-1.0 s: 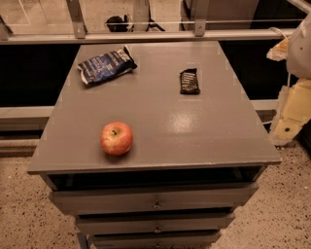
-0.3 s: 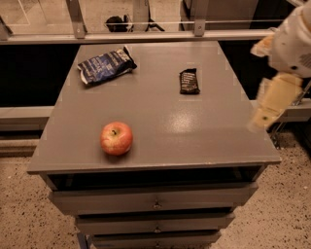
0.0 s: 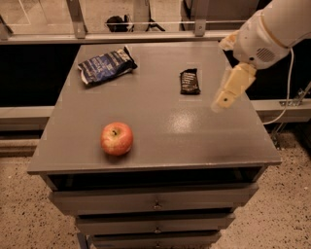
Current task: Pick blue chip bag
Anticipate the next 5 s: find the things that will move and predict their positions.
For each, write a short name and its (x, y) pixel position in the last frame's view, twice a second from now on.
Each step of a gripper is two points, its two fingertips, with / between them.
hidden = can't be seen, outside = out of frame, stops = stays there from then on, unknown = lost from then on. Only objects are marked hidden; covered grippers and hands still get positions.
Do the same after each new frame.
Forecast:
blue chip bag: (106, 66) (106, 66) (106, 66) (106, 66) (106, 66) (106, 66) (106, 66) (106, 65) (102, 62) stops
robot gripper: (216, 108)/(221, 46) (185, 90)/(193, 38) (173, 85)/(183, 36) (164, 77)/(177, 30) (149, 67)/(171, 28) (131, 71)/(151, 37) (119, 75)/(133, 49) (114, 74)/(127, 48) (117, 69)/(120, 61) (119, 62)/(121, 57) (122, 56)/(123, 53)

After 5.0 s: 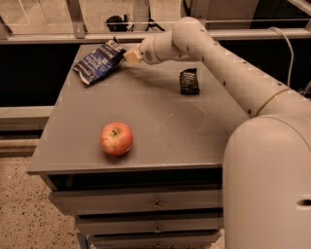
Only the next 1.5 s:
blue chip bag: (100, 62) (105, 52) (113, 35) (117, 22)
robot gripper: (122, 56)/(123, 53) (120, 37)/(121, 34) (124, 15)/(126, 13) (129, 1)/(130, 0)

